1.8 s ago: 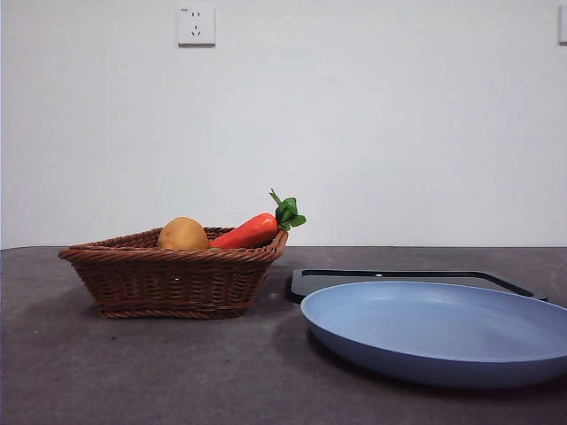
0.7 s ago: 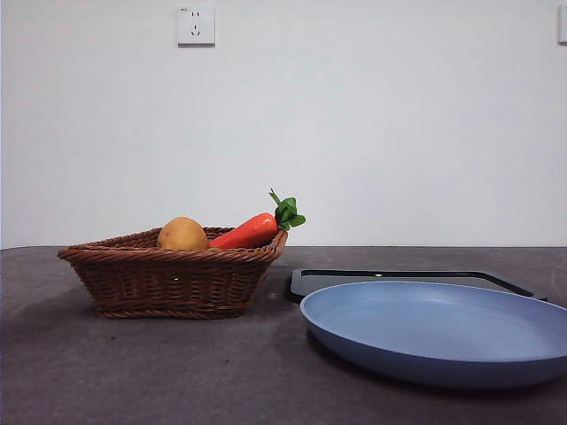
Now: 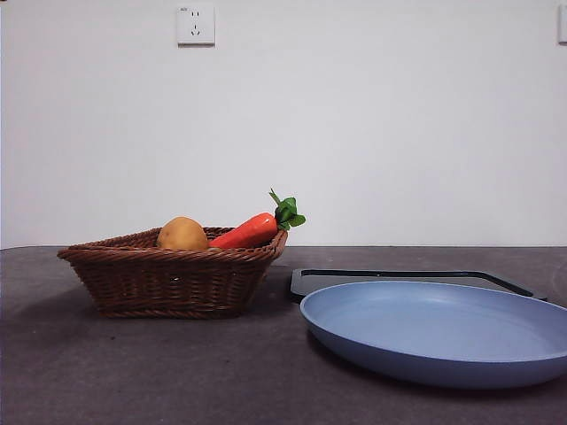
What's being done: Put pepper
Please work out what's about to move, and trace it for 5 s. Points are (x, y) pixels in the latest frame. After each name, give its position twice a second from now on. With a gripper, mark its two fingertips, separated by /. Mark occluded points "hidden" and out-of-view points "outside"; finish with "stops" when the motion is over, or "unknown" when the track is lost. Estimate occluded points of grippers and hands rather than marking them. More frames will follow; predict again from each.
blue plate: (442, 334) (442, 334) (442, 334) (442, 334) (443, 326) (449, 229) (455, 143) (460, 103) stops
left gripper: outside outside outside outside outside outside (104, 124)/(148, 99) (176, 226)/(220, 223) (191, 268)/(218, 266) (197, 267)/(217, 266) (199, 262)/(215, 259)
right gripper: outside outside (543, 117)/(565, 131) (502, 268)/(559, 288) (521, 305)/(545, 311) (541, 211)/(558, 217) (555, 144)/(565, 151) outside outside outside outside

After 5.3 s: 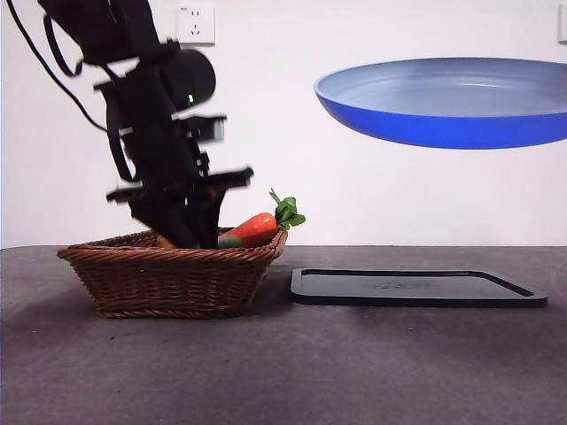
blue plate: (460, 103) (437, 167) (381, 181) (384, 187) (425, 200) (410, 255) (410, 272) stops
green pepper: (198, 258) (231, 91) (362, 155) (363, 172) (423, 189) (410, 249) (410, 265) stops
left gripper: (200, 258)/(213, 254) (228, 86)/(249, 79) (356, 157)/(379, 153) (357, 168)/(396, 165) outside outside outside outside outside outside outside
right gripper: outside (538, 154)/(548, 160) (477, 174)/(488, 176) (482, 180)/(493, 181) (517, 192)/(526, 196) (486, 253)/(494, 255) (484, 250)/(498, 255) (482, 220)/(505, 230) outside outside outside

